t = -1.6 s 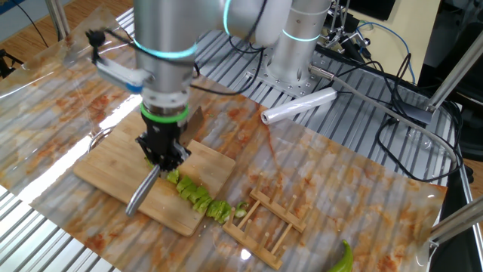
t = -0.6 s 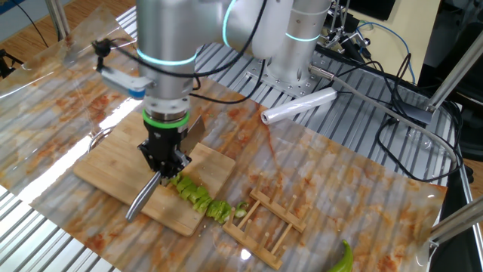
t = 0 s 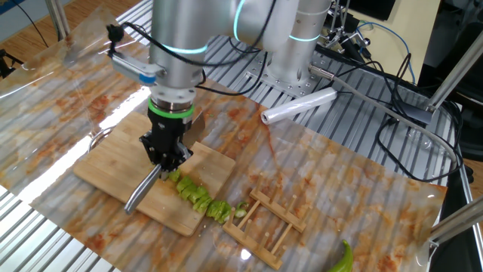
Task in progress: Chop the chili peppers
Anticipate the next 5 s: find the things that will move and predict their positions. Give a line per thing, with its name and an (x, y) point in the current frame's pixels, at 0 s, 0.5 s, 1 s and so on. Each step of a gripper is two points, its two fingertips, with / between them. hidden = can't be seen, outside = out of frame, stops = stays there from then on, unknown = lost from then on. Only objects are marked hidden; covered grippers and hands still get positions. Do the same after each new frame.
steel cleaver: (169, 159) (169, 157) (170, 156) (171, 162) (168, 163) (164, 164) (161, 165) (158, 167) (154, 168) (151, 170) (148, 171)
gripper: (163, 177)/(163, 176) (164, 170)/(163, 170) (165, 174)/(165, 174) (165, 179)/(165, 179) (168, 182)/(168, 182) (168, 180)/(168, 180) (171, 181)/(171, 181) (167, 179)/(167, 179) (174, 165)/(174, 165) (167, 135)/(166, 135) (162, 138)/(161, 138)

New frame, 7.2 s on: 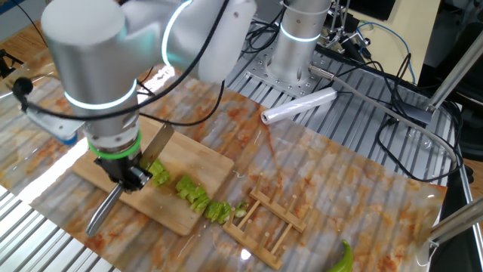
steel cleaver: (133, 177) (132, 182) (132, 183) (168, 155) (176, 151) (175, 153) (175, 153) (174, 151) (172, 143) (186, 150) (194, 159)
gripper: (129, 191)/(129, 191) (128, 196)/(127, 196) (127, 197)/(127, 197) (161, 174)/(160, 174) (171, 170)/(170, 170) (171, 169)/(171, 169) (170, 170)/(170, 170) (169, 169)/(169, 169) (166, 161)/(166, 160) (182, 166)/(182, 166) (189, 178)/(188, 178)

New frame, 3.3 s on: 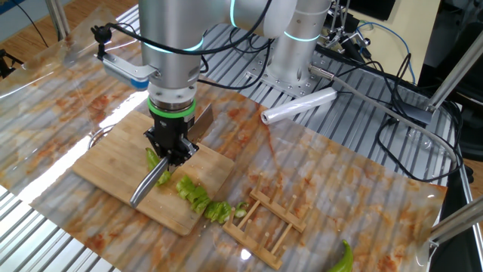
steel cleaver: (175, 153) (172, 148) (179, 145) (192, 156) (186, 158) (167, 153) (163, 153) (162, 151) (162, 152) (161, 151) (155, 148)
gripper: (171, 170)/(171, 169) (167, 166)/(166, 165) (173, 161)/(173, 161) (193, 176)/(192, 176) (176, 176)/(176, 176) (160, 171)/(160, 171) (157, 171)/(157, 170) (156, 169)/(156, 169) (156, 170)/(156, 169) (156, 169)/(155, 169) (145, 164)/(145, 163)

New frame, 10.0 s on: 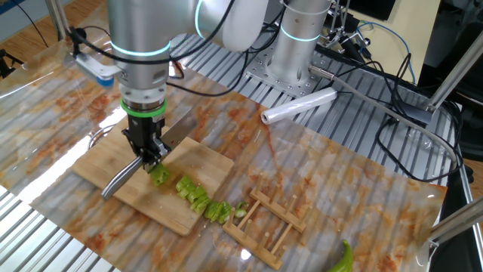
steel cleaver: (155, 151) (158, 152) (161, 153) (165, 154) (165, 154) (165, 154) (165, 153) (163, 148) (161, 139) (161, 142) (162, 145)
gripper: (148, 169)/(148, 169) (149, 169)/(149, 169) (152, 167)/(152, 167) (155, 169)/(155, 169) (156, 169)/(156, 169) (157, 170)/(157, 170) (157, 169)/(157, 168) (156, 162)/(156, 162) (153, 154)/(153, 154) (154, 153)/(154, 153) (154, 160)/(154, 160)

